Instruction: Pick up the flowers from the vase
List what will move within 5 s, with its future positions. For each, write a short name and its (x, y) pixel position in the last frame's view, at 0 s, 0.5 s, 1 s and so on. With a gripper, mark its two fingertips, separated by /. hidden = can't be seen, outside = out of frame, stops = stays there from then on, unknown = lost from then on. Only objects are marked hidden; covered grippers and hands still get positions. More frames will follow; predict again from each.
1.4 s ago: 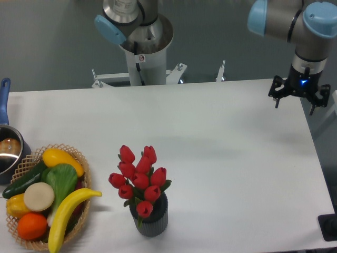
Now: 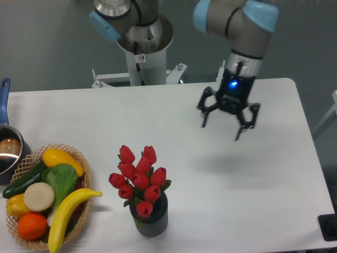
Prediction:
red tulip bouquet: (140, 182) (140, 182) (140, 182) (140, 182) (133, 181) (135, 180) (139, 179) (139, 172) (136, 159) (140, 141) (231, 160)
black two-finger gripper: (203, 127)/(236, 140) (164, 140)/(193, 163) (154, 148)/(180, 178) (144, 156)/(167, 193) (143, 169)/(157, 189) (147, 174)/(156, 186) (150, 173)/(158, 182) (151, 165)/(159, 172) (150, 149)/(159, 157) (156, 130)/(166, 137) (244, 139)/(254, 141)

